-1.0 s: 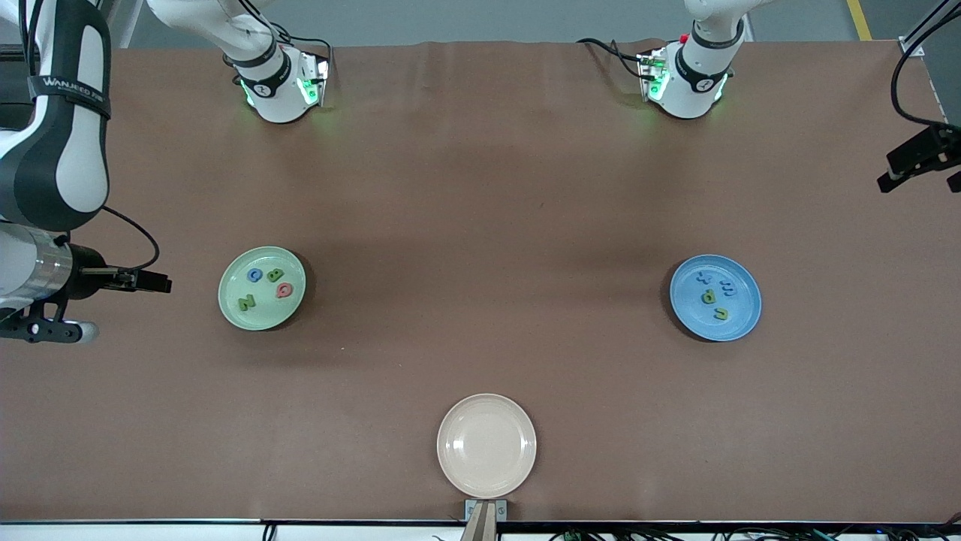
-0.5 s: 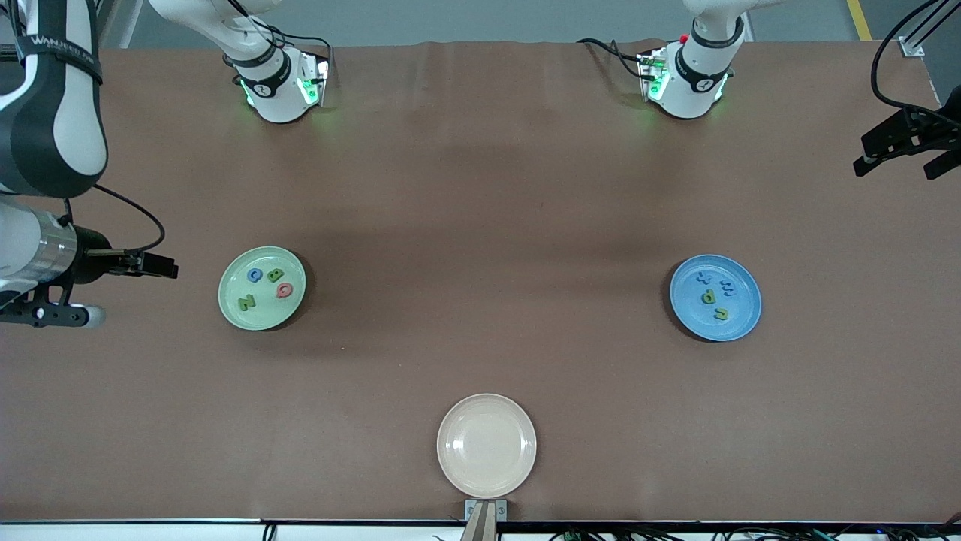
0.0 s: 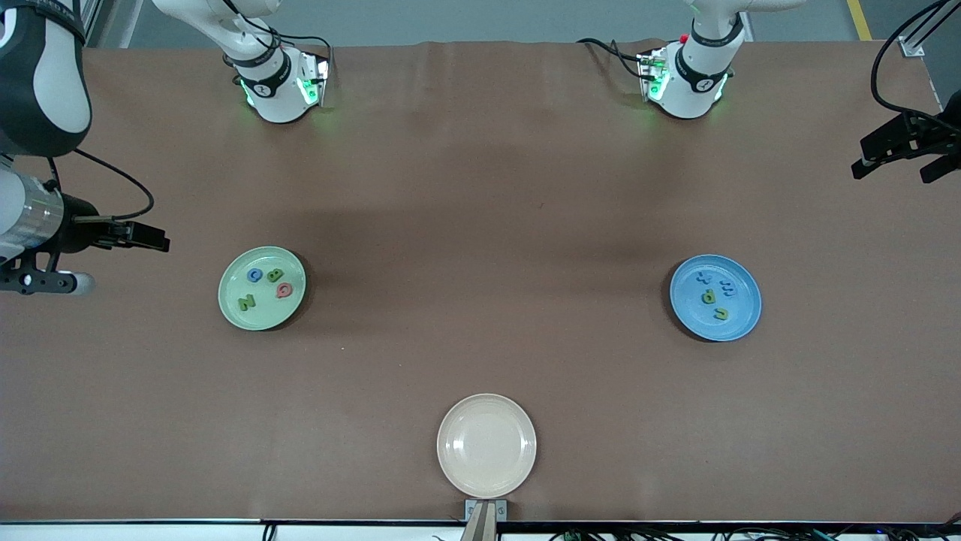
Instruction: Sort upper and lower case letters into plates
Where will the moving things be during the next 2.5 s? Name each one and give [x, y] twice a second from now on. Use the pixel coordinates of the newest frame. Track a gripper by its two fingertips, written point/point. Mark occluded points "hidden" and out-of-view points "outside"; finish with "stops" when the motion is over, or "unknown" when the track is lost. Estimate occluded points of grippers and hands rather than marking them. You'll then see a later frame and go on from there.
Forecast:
robot's left gripper: [854, 175]/[918, 179] [857, 202]/[922, 205] [858, 219]/[921, 221] [862, 208]/[927, 211] [847, 197]/[910, 200] [838, 191]/[899, 193]
robot's right gripper: [114, 244]/[166, 246] [108, 236]/[162, 237] [90, 232]/[146, 234] [74, 233]/[132, 235] [70, 214]/[126, 217] [69, 211]/[126, 214]

